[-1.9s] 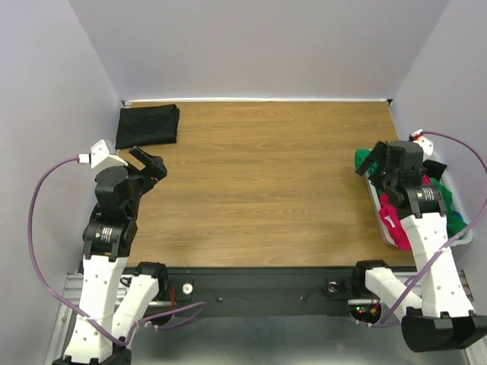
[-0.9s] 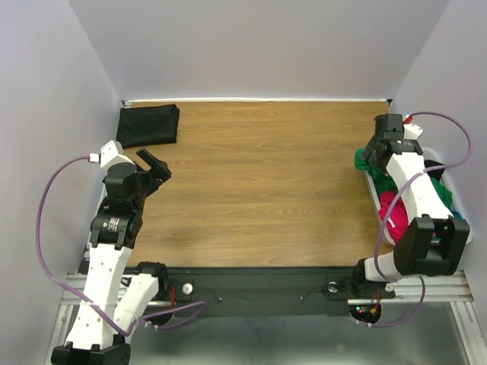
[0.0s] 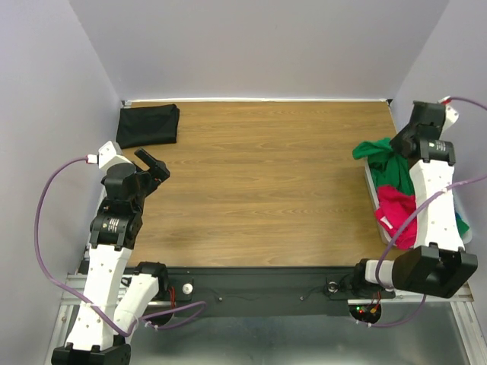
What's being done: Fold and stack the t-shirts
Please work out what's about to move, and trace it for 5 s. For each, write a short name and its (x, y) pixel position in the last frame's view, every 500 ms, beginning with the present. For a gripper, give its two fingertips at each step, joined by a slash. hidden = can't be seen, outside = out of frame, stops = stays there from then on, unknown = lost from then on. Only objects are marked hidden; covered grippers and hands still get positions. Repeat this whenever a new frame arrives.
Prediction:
green t-shirt: (405, 182) (388, 103) (348, 123) (308, 144) (261, 174) (266, 188) (266, 188) (266, 187) (253, 189) (239, 191) (238, 191)
pink t-shirt: (406, 213) (412, 199) (414, 201) stops
left gripper: (137, 151)/(123, 164) (141, 149)/(126, 163) (143, 147)/(129, 160) (146, 144)/(131, 158) (149, 147)/(135, 160) (182, 170)/(168, 182) (236, 206)/(224, 213) (234, 199)/(229, 204) (215, 189)/(214, 192) (199, 184)/(197, 187) (197, 183)/(196, 186)
right gripper: (391, 143)/(394, 146) (418, 55)/(419, 59) (352, 73)/(354, 77) (287, 90)/(289, 94) (263, 146)/(268, 149) (299, 203)/(315, 207) (306, 211)/(322, 216) (307, 213)/(323, 218) (301, 211)/(317, 216) (284, 200)/(300, 204) (274, 178)/(287, 181)

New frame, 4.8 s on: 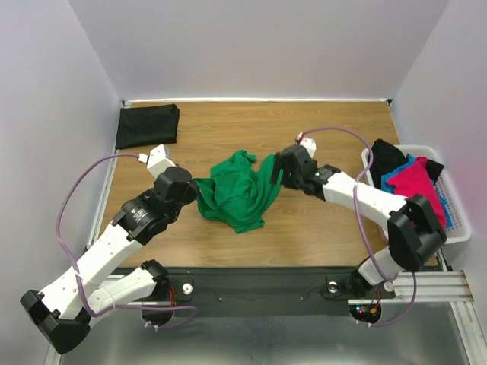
green t-shirt: (237, 192) (238, 189) (239, 187) (244, 182) (250, 190) (256, 197) (252, 172) (256, 170) (263, 175) (270, 181) (270, 181)
left gripper: (199, 185)/(197, 188) (196, 181)/(194, 184) (193, 177)/(192, 180) (165, 163)/(164, 166) (111, 155)/(109, 158) (70, 143)/(67, 145) (160, 71)/(159, 75) (174, 88)/(169, 94) (165, 129)/(156, 139) (156, 170)/(143, 184) (207, 126)/(193, 137)
right gripper: (273, 183)/(288, 187) (275, 170)/(285, 173) (277, 156)/(283, 158) (309, 133)/(313, 135) (373, 114)/(377, 115) (428, 98)/(431, 97) (334, 88)/(336, 90) (311, 116)/(317, 120) (311, 156)/(321, 161) (311, 195)/(326, 201) (303, 174)/(319, 180)

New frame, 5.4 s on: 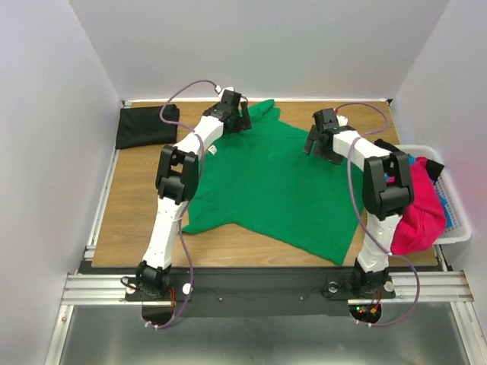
green t-shirt: (270, 181) (268, 173) (265, 165) stops
left gripper: (249, 127)/(232, 132) (226, 128)/(209, 135) (213, 130)/(196, 138) (193, 104)/(180, 117) (201, 220)/(186, 232) (204, 231)/(194, 241) (205, 238)/(203, 241) (207, 245)/(205, 248) (206, 242)/(203, 246) (205, 240)/(202, 243) (205, 232)/(203, 235)
right gripper: (306, 152)/(323, 158) (296, 142)/(313, 146) (287, 128)/(304, 132) (301, 138)/(318, 141) (317, 184)/(333, 192) (317, 188)/(333, 196) (322, 200)/(337, 208) (327, 212)/(341, 220) (331, 211)/(338, 216) (335, 213)/(338, 216) (337, 214)/(339, 217)

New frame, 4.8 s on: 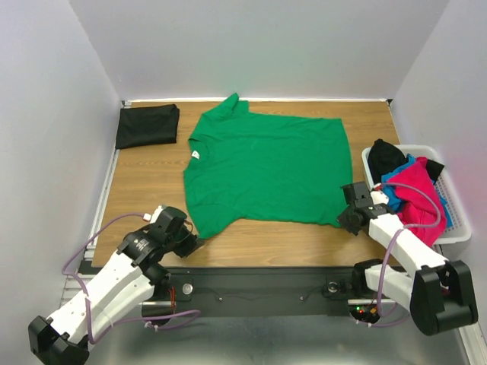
green t-shirt: (266, 167) (266, 166) (268, 158) (267, 152) (267, 151) (267, 151) (267, 151) (267, 157) (265, 178) (264, 185) (264, 185)
left gripper: (205, 240)/(202, 243) (206, 221)/(204, 224) (212, 167)/(210, 170) (211, 145)/(208, 148) (215, 135)/(213, 138) (211, 110)/(199, 118) (218, 150)/(203, 159) (213, 176)/(198, 185) (199, 199)/(185, 210) (216, 192)/(201, 204) (233, 189)/(217, 199)
right gripper: (338, 218)/(340, 221) (336, 208)/(339, 211) (335, 182)/(337, 186) (333, 167)/(336, 170) (332, 163)/(336, 166) (326, 155)/(338, 163) (314, 164)/(329, 171) (312, 178)/(327, 185) (317, 202)/(333, 210) stops

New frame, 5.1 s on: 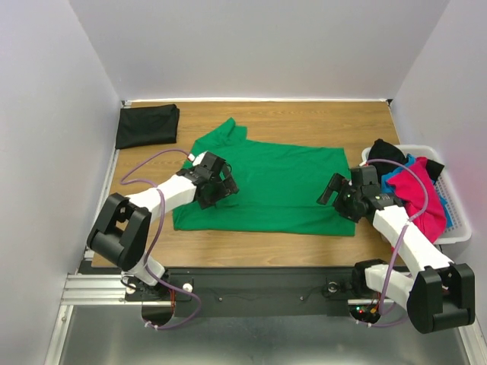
green t-shirt: (264, 185) (264, 185) (264, 185) (264, 185) (264, 185) (264, 185) (264, 185) (263, 187) (261, 191) (259, 194) (258, 195)
left gripper: (237, 190)/(221, 199) (243, 179)/(227, 187) (250, 165)/(234, 172) (231, 195)/(215, 203) (242, 189)/(225, 197) (250, 173)/(233, 181) (247, 171)/(230, 178) (225, 188)/(210, 198) (209, 192)/(195, 204) (207, 130)/(192, 140) (218, 97)/(202, 102)
right gripper: (320, 202)/(336, 211) (321, 204)/(337, 212) (322, 205)/(338, 213) (322, 205)/(338, 213) (322, 205)/(338, 213) (322, 205)/(338, 213) (319, 204)/(335, 212) (312, 207)/(329, 213) (306, 205)/(322, 212) (305, 171)/(321, 178) (309, 148)/(324, 154)

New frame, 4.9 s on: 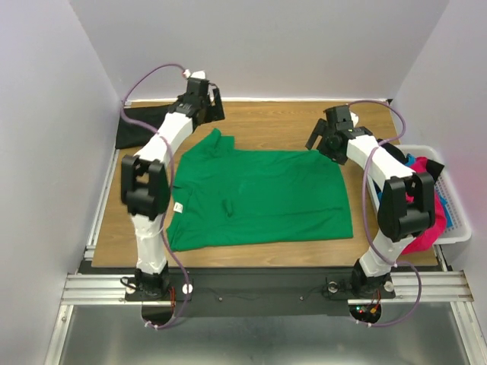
green t-shirt: (258, 195) (258, 195) (258, 195) (258, 195) (258, 195) (258, 196) (258, 196) (259, 203) (259, 208) stops
left gripper: (216, 89)/(199, 94) (224, 131)/(214, 132) (218, 131)/(215, 132) (218, 131)/(215, 132) (219, 133)/(216, 134) (217, 138)/(214, 139) (213, 148)/(210, 149) (210, 170)/(207, 172) (204, 186)/(202, 189) (197, 191)/(194, 194) (199, 205)/(190, 213)
right gripper: (308, 148)/(323, 154) (313, 149)/(327, 154) (310, 149)/(326, 154) (315, 146)/(326, 150) (320, 147)/(326, 150) (324, 151)/(327, 153) (326, 156)/(329, 157) (329, 163)/(332, 165) (332, 169)/(335, 171) (335, 172)/(338, 174) (334, 185)/(341, 189)

